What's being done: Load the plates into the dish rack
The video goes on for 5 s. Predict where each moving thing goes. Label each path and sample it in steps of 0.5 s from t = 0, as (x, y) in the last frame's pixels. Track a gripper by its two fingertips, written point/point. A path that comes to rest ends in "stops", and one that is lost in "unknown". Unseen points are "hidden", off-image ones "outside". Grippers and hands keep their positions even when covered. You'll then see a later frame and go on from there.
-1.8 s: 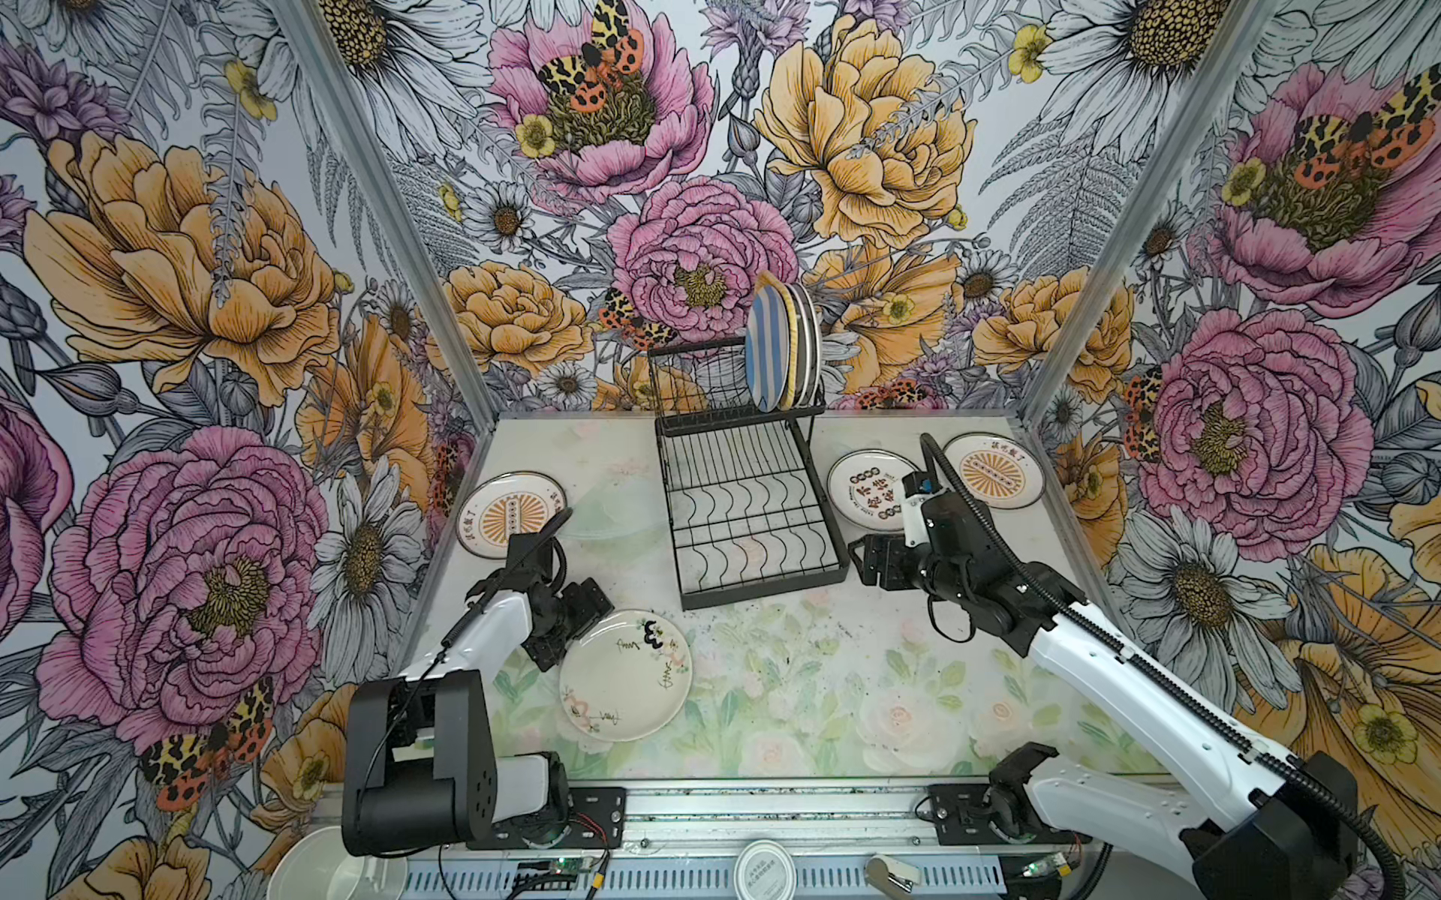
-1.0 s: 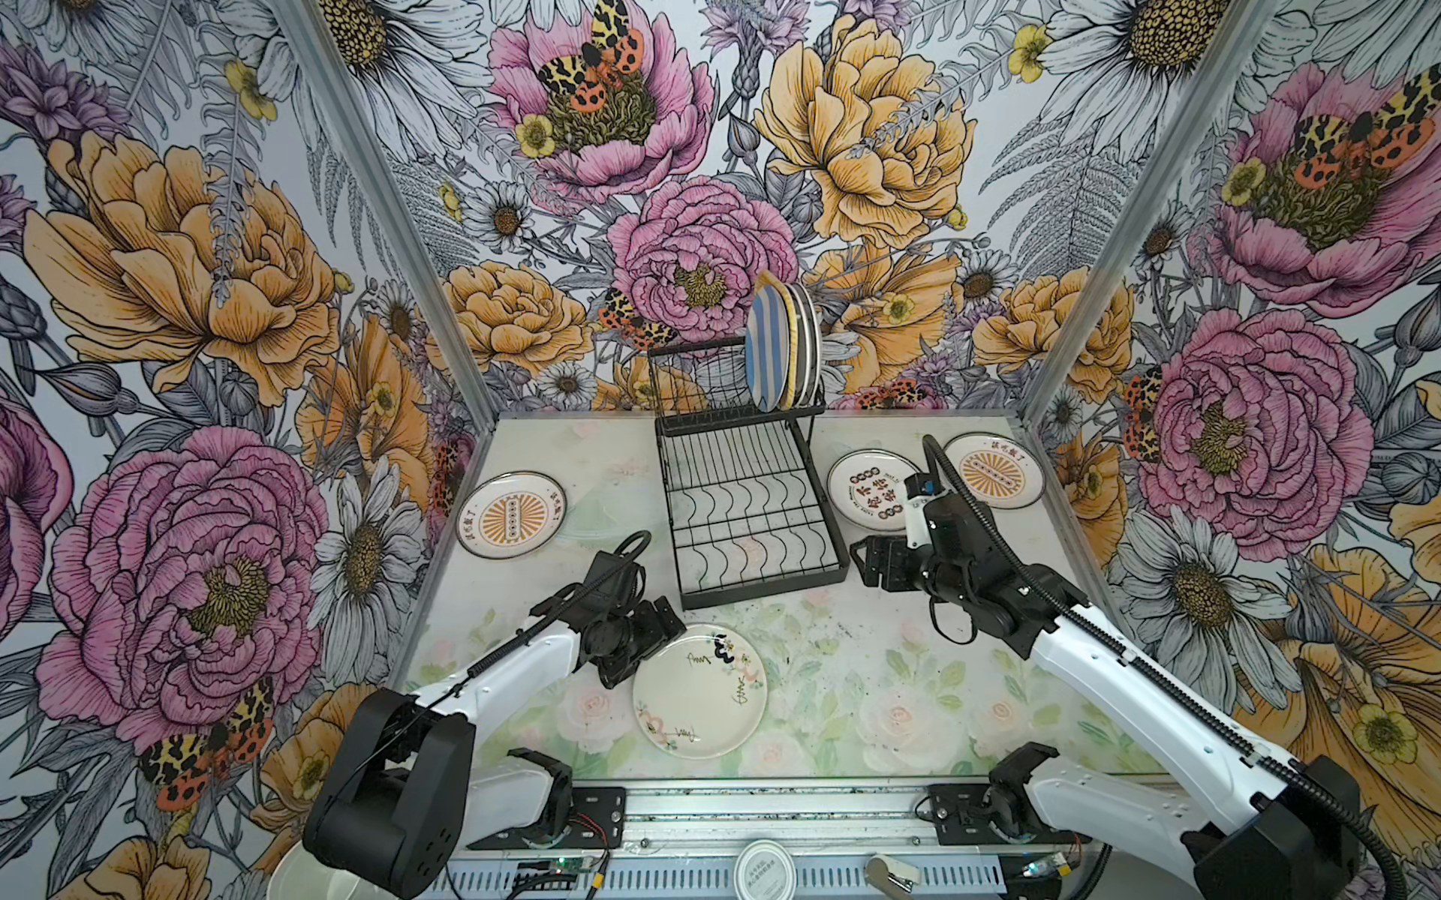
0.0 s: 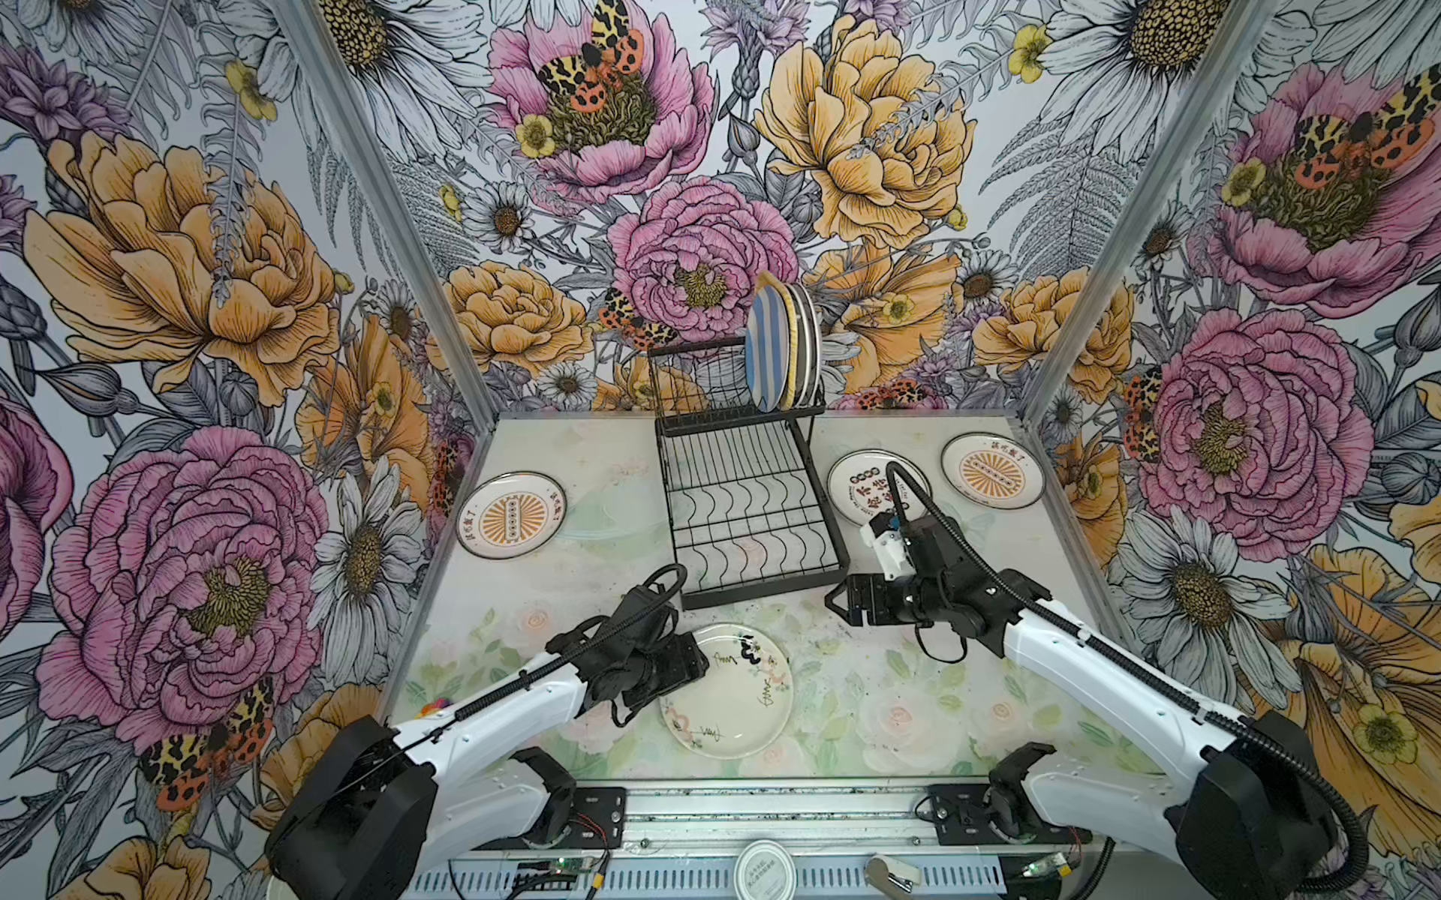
cream floral plate: (725, 691) (781, 682) (788, 682) (791, 683) (794, 684) (793, 684) (793, 684) (793, 684) (786, 670) (780, 657) (777, 651)
left gripper: (707, 661)/(682, 682) (757, 657)/(729, 677) (757, 661)/(734, 677) (759, 664)/(737, 678) (761, 666)/(740, 679) (758, 668)/(739, 681) (751, 671)/(733, 683) (741, 675)/(725, 686) (734, 659)/(717, 673) (737, 647)/(721, 661) (742, 637)/(728, 648)
right gripper: (824, 598)/(847, 623) (824, 648)/(847, 659) (829, 664)/(851, 673) (831, 668)/(853, 677) (833, 672)/(855, 681) (836, 671)/(857, 680) (838, 669)/(858, 678) (840, 666)/(858, 675) (833, 650)/(850, 659) (829, 637)/(843, 646) (827, 631)/(840, 640)

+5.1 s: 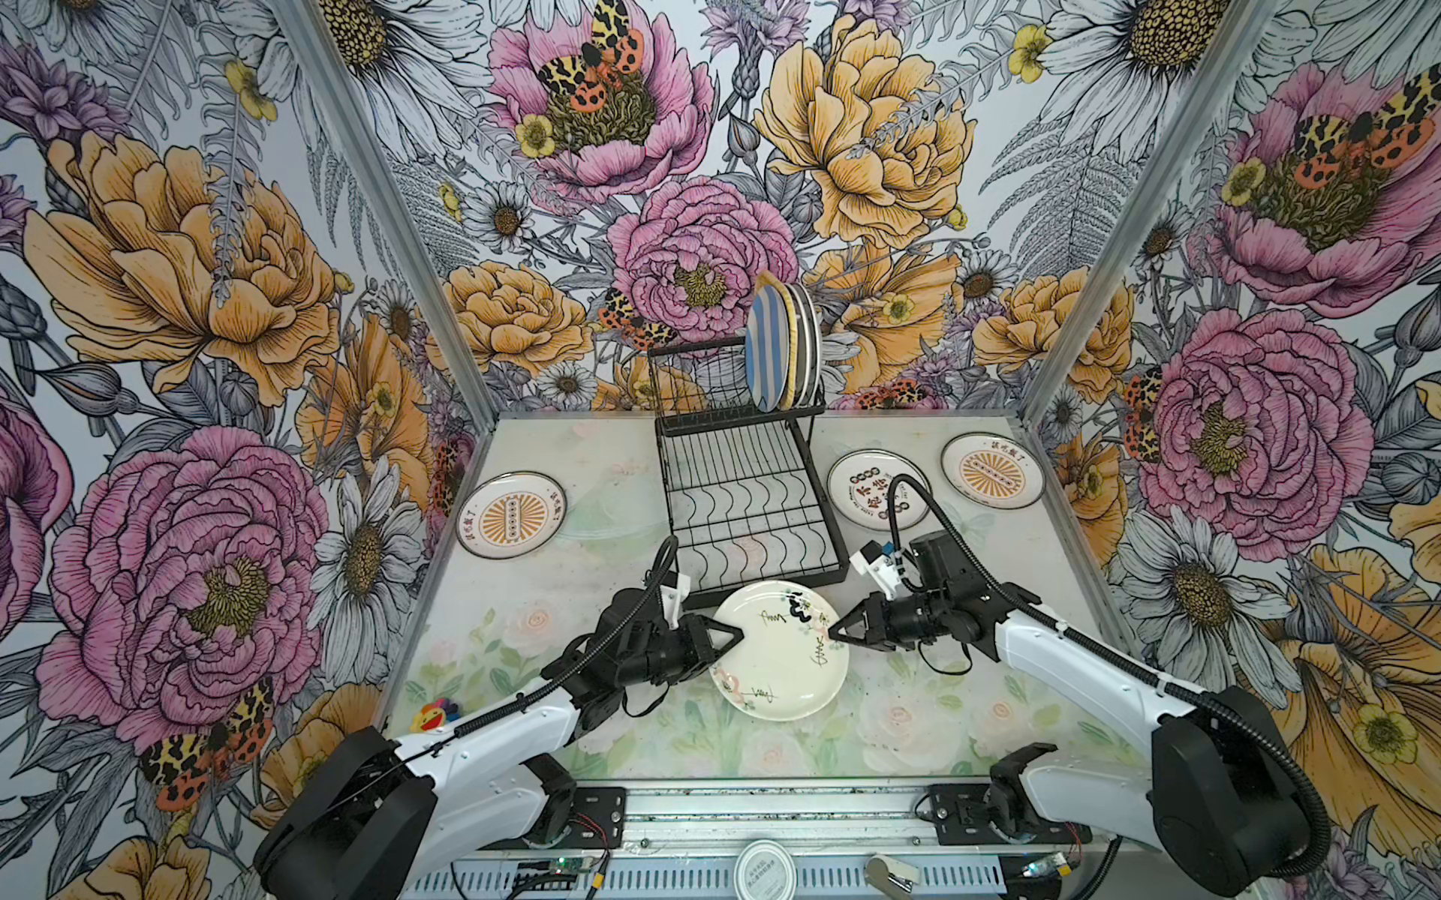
cream floral plate: (777, 650) (781, 641) (783, 635) (785, 629) (789, 594) (777, 487) (765, 380) (761, 366) (757, 353) stops
left gripper: (743, 634)/(729, 646) (741, 623)/(734, 634) (739, 616)/(733, 628) (737, 609)/(732, 621) (706, 596)/(693, 621) (698, 594)/(685, 620) (689, 592)/(678, 619) stops
right gripper: (826, 630)/(840, 639) (822, 621)/(833, 630) (817, 616)/(826, 625) (811, 611)/(819, 620) (811, 579)/(818, 588) (791, 483)/(797, 490) (770, 387)/(777, 391) (762, 377)/(771, 379) (754, 366)/(765, 367) stops

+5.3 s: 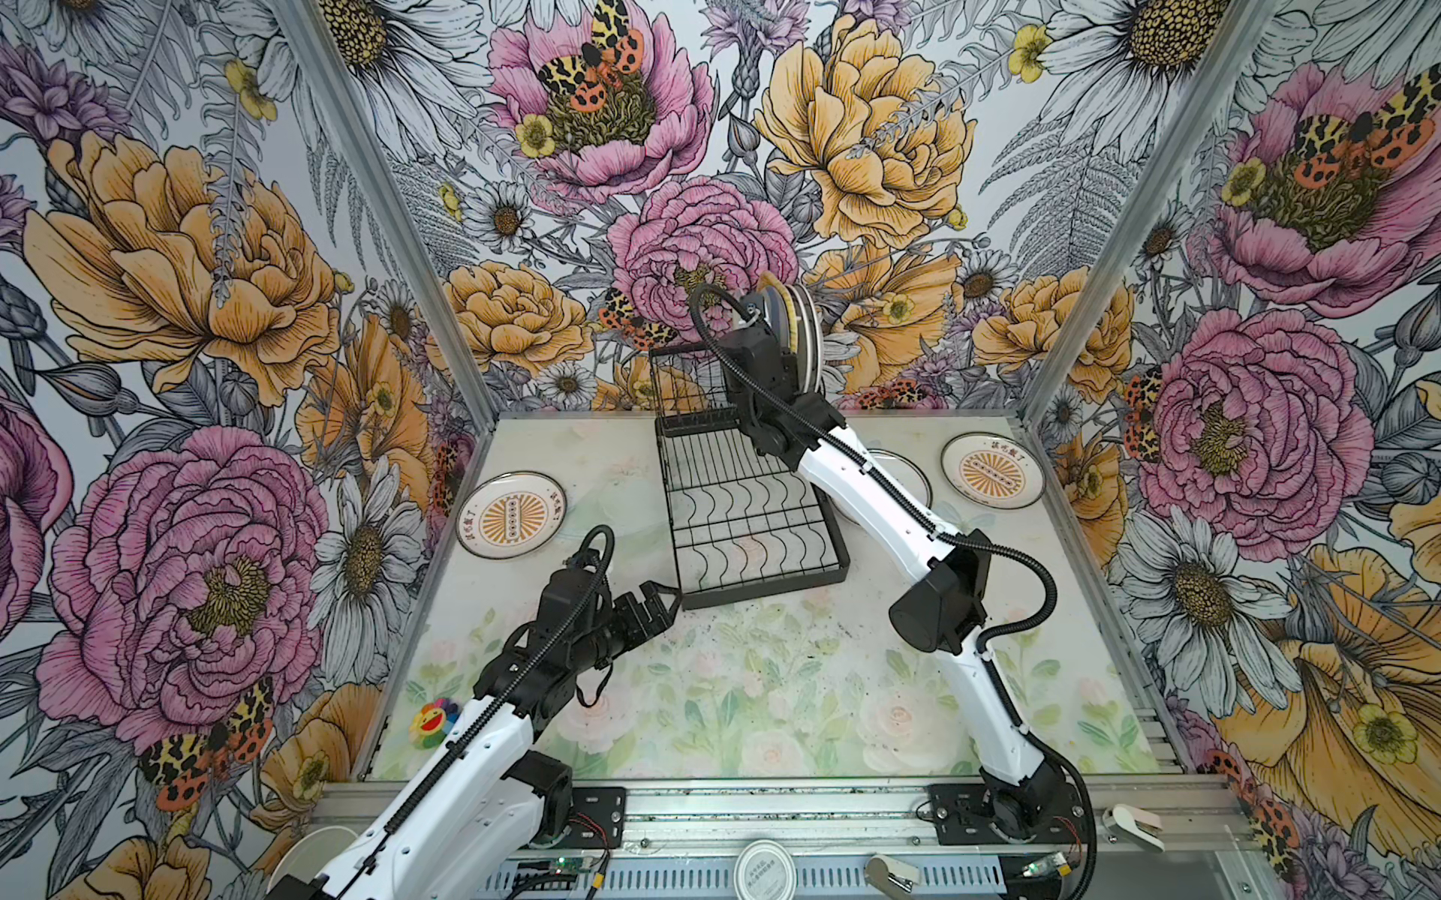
right gripper: (745, 367)/(757, 367) (743, 368)/(761, 368) (760, 384)/(776, 396) (815, 431)/(822, 460) (895, 484)/(895, 512) (909, 497)/(917, 523) (909, 505)/(925, 531) stops

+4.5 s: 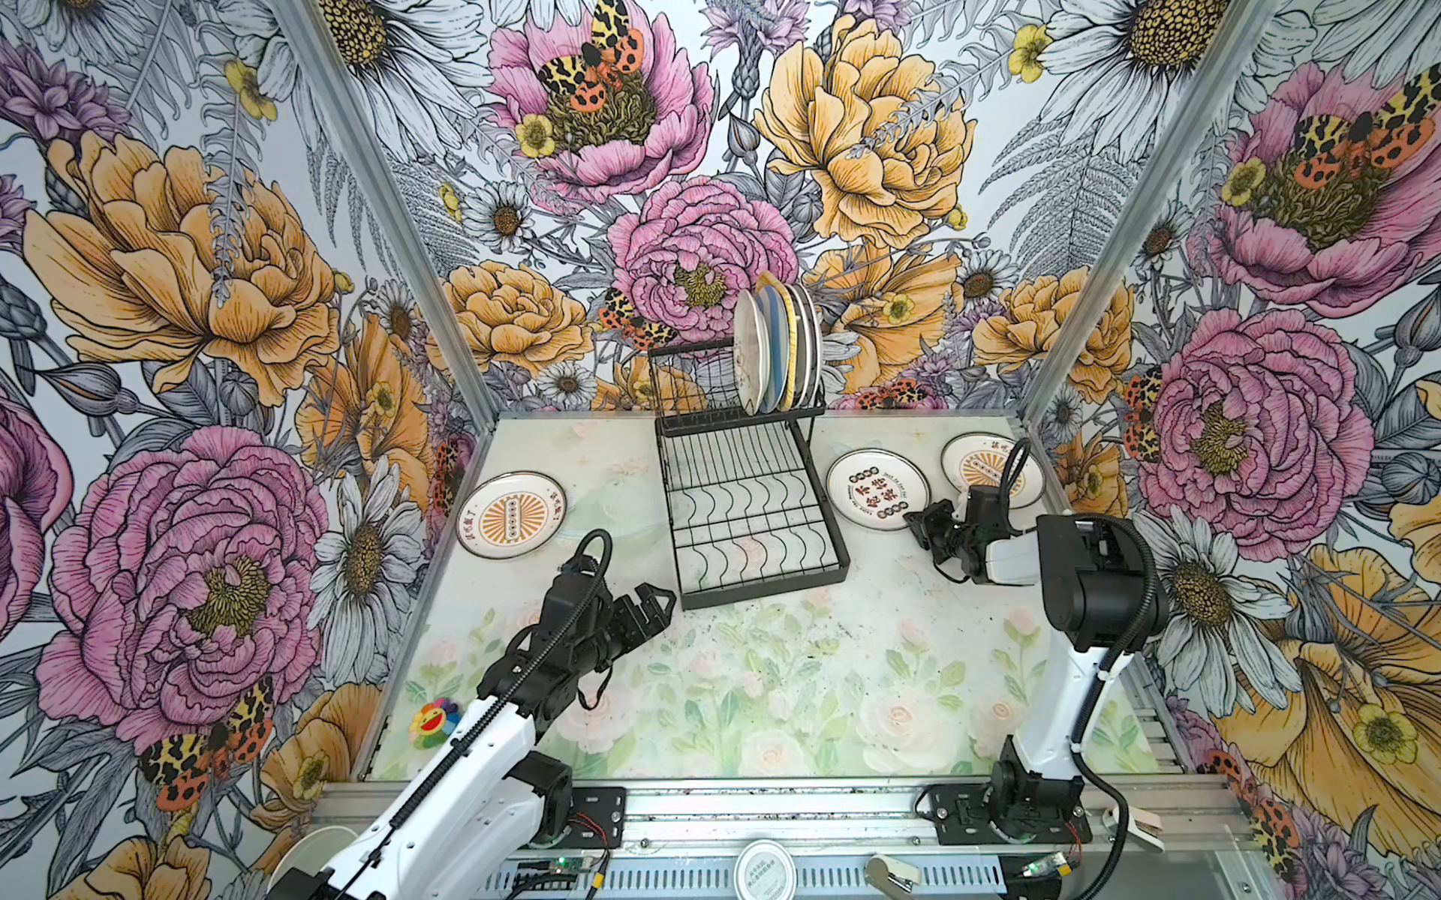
white plate with red characters: (878, 488) (881, 490) (886, 488) (893, 484) (870, 504) (799, 551) (746, 579) (733, 591) (735, 589) (736, 584) (747, 530)
left gripper: (676, 594)/(669, 623) (676, 593)/(669, 623) (676, 592)/(669, 622) (678, 591)/(672, 621) (690, 587)/(680, 616) (701, 583)/(687, 612) (703, 576)/(686, 603) (694, 578)/(685, 595) (698, 573)/(690, 586) (695, 568)/(687, 583) (677, 570)/(664, 599)
right gripper: (903, 515)/(914, 529) (906, 515)/(916, 527) (913, 514)/(922, 524) (926, 511)/(932, 520) (910, 527)/(916, 536) (844, 557)/(850, 564) (795, 568)/(800, 577) (780, 573)/(787, 582) (767, 574)/(772, 581) (758, 572)/(762, 578) (769, 522)/(773, 529)

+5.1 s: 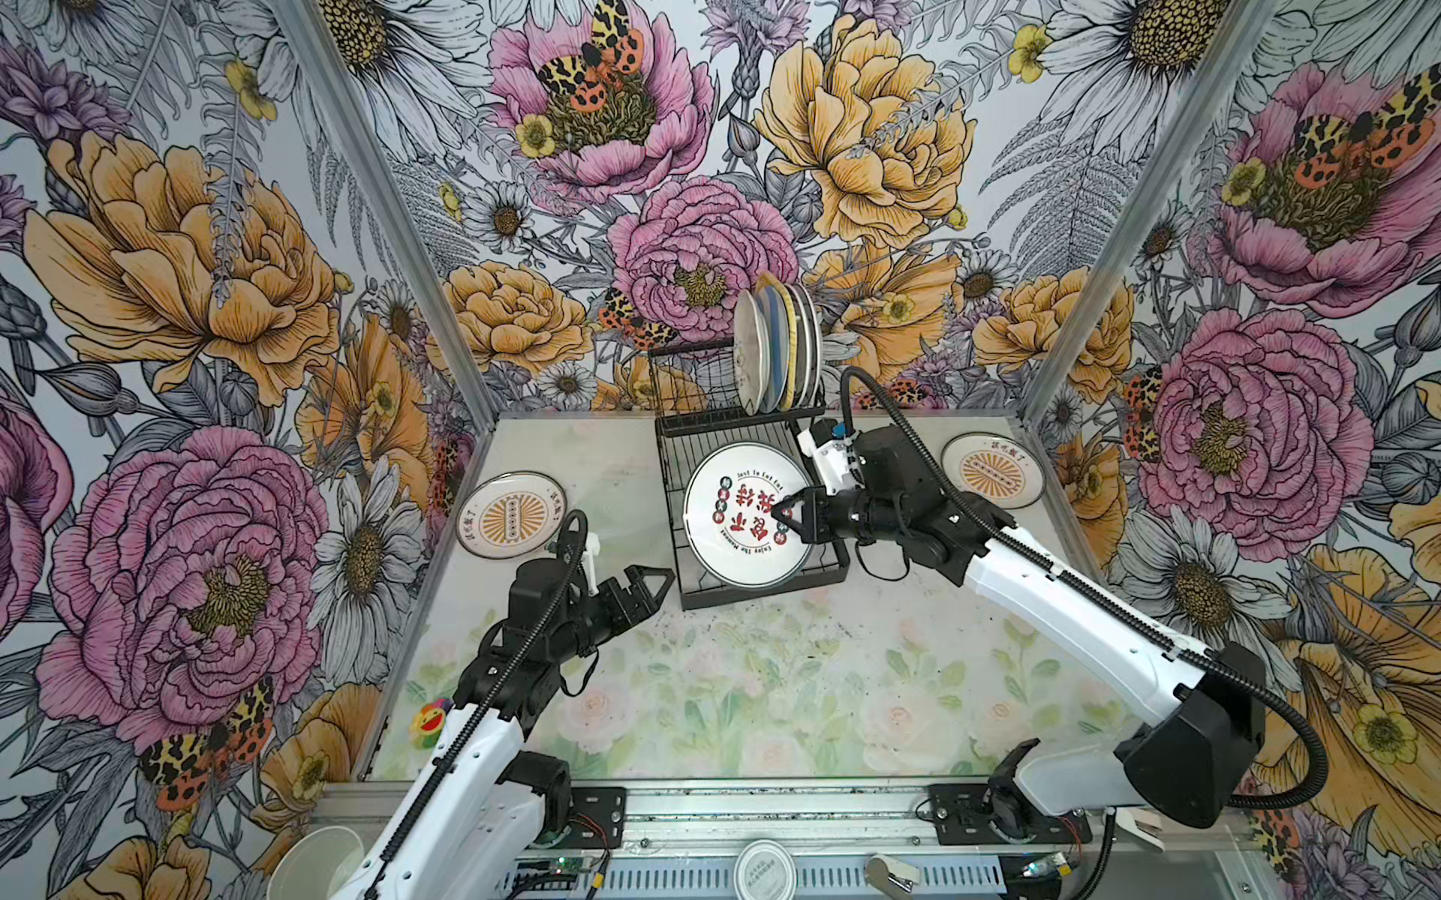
white plate with red characters: (750, 515) (752, 394) (739, 342) stops
right gripper: (772, 508)/(777, 515) (770, 405)/(777, 414) (739, 362)/(748, 365) (727, 365)/(736, 365) (723, 369)/(734, 369) (720, 369)/(736, 369) (718, 369)/(736, 369) (720, 369)/(741, 369) (732, 370)/(753, 375) (761, 391)/(776, 410) (849, 423)/(851, 455)

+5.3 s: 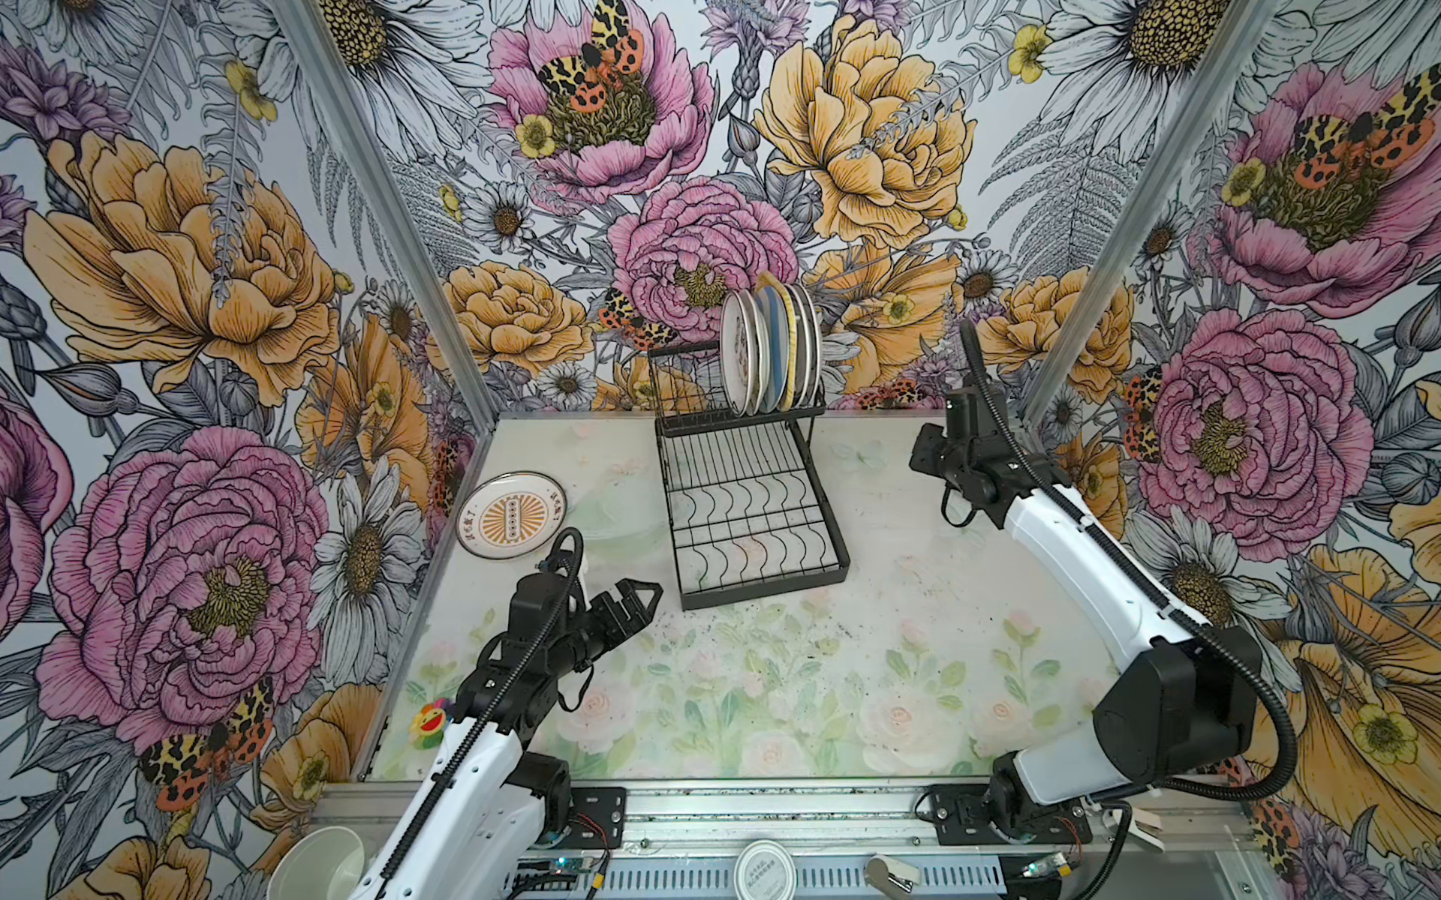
orange sunburst plate: hidden (991, 470) (991, 470) (991, 470) (989, 469) (986, 470) (982, 474) (968, 473) (920, 481) (841, 517) (781, 558)
left gripper: (662, 585)/(653, 617) (663, 585)/(654, 617) (664, 585)/(655, 616) (664, 583)/(655, 615) (664, 583)/(655, 614) (664, 583)/(655, 614) (664, 583)/(655, 614) (675, 586)/(664, 618) (690, 585)/(679, 617) (711, 578)/(693, 611) (718, 574)/(696, 607)
right gripper: (921, 434)/(914, 466) (983, 454)/(983, 478) (1008, 482)/(1025, 502) (1005, 489)/(1020, 511) (1004, 495)/(1015, 514) (1002, 500)/(1011, 515) (998, 506)/(1007, 517) (987, 508)/(994, 517) (949, 513)/(956, 522) (882, 535)/(889, 544) (826, 562)/(833, 569)

